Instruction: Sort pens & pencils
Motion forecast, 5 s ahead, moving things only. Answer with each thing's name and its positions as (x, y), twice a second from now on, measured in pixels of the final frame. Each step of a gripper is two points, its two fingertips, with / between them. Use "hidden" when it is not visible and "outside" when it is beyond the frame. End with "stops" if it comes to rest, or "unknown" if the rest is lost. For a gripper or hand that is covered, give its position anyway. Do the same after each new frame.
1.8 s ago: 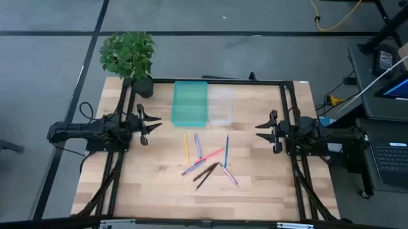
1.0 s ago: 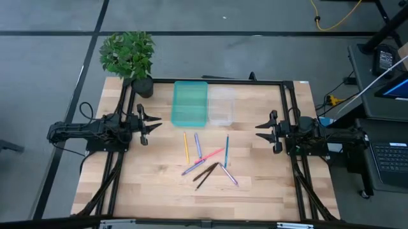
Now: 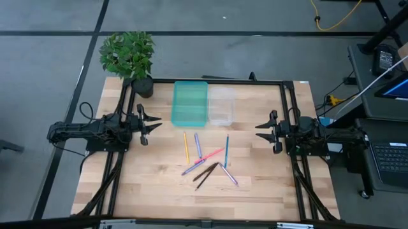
robot's left gripper: (162, 119)/(162, 123) (162, 119)/(162, 123) (162, 119)/(162, 123) (162, 119)/(162, 123) (162, 123)/(163, 127) (162, 131)/(161, 135) (163, 130)/(162, 134) (166, 128)/(166, 132) (170, 130)/(170, 134) (180, 140)/(179, 145) (186, 144)/(186, 148)
robot's right gripper: (256, 134)/(255, 128) (256, 134)/(255, 128) (256, 134)/(255, 128) (256, 135)/(255, 129) (256, 133)/(255, 127) (256, 135)/(255, 129) (257, 135)/(256, 129) (256, 133)/(256, 126) (249, 132)/(249, 125) (246, 136)/(245, 129) (244, 144)/(243, 138)

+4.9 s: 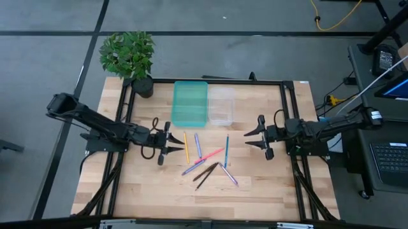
robot's right gripper: (245, 143)/(244, 137) (241, 146)/(240, 139) (231, 155)/(230, 149) (226, 157)/(227, 151) (228, 163)/(230, 158) (229, 170)/(231, 165) (226, 172)/(229, 167) (227, 174)/(230, 169) (226, 175)/(229, 169) (229, 174)/(231, 169) (230, 173)/(231, 172)

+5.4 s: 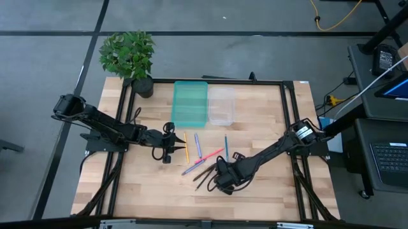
purple and silver pen: hidden hidden (227, 161) (229, 153) (231, 141) (227, 128) (224, 115) (220, 106) stops
robot's right gripper: (228, 172)/(229, 171) (225, 168)/(225, 167) (226, 159)/(226, 158) (227, 153)/(228, 151) (229, 138)/(229, 137) (230, 120)/(230, 119) (221, 108)/(221, 107) (218, 103)/(219, 102) (220, 103)/(221, 102) stops

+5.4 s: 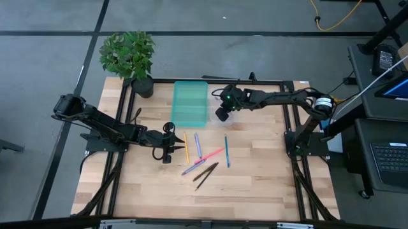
robot's left gripper: (186, 143)/(185, 147) (185, 143)/(185, 147) (186, 143)/(185, 147) (188, 138)/(188, 142) (189, 135)/(189, 139) (178, 131)/(178, 136) (178, 139)/(177, 144) (180, 148)/(180, 152) stops
robot's right gripper: (221, 106)/(222, 105) (219, 104)/(222, 102) (216, 103)/(218, 101) (211, 110)/(211, 108) (209, 127)/(208, 124) (220, 131)/(219, 128) (219, 145)/(218, 142) (215, 156)/(214, 153) (211, 165)/(210, 159) (208, 171)/(207, 166) (206, 172)/(205, 168)

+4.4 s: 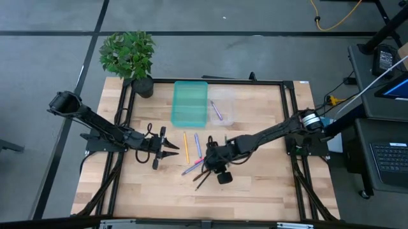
dark brown pen: (205, 172) (205, 172) (205, 172) (205, 172) (205, 172) (202, 169) (201, 169) (203, 165) (205, 158) (211, 150) (220, 140)
robot's right gripper: (209, 171)/(208, 166) (206, 172)/(205, 168) (207, 174)/(205, 170) (209, 172)/(207, 168) (210, 172)/(209, 168) (208, 171)/(207, 169) (205, 171)/(205, 170) (207, 166)/(207, 165) (208, 161)/(207, 160) (212, 148)/(212, 147) (221, 140)/(221, 139)

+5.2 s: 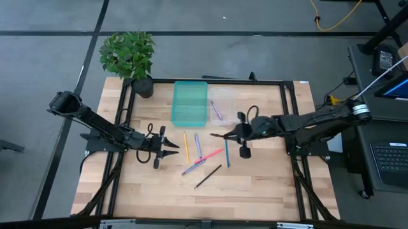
dark brown pen: (223, 137) (231, 129) (235, 113) (229, 109) (223, 100) (222, 101) (222, 102) (223, 104) (224, 106) stops
robot's left gripper: (180, 148)/(179, 152) (181, 145)/(180, 149) (182, 139)/(182, 143) (182, 135)/(182, 139) (182, 136)/(182, 139) (181, 136)/(182, 140) (182, 136)/(182, 140) (182, 135)/(182, 138) (182, 136)/(182, 140) stops
robot's right gripper: (224, 137)/(224, 136) (230, 129)/(230, 128) (234, 113)/(234, 112) (227, 109)/(227, 108) (223, 101)/(223, 101) (223, 103)/(224, 103) (225, 106)/(225, 105) (224, 109)/(225, 108) (220, 107)/(224, 104) (219, 104)/(222, 100) (209, 115)/(210, 110)

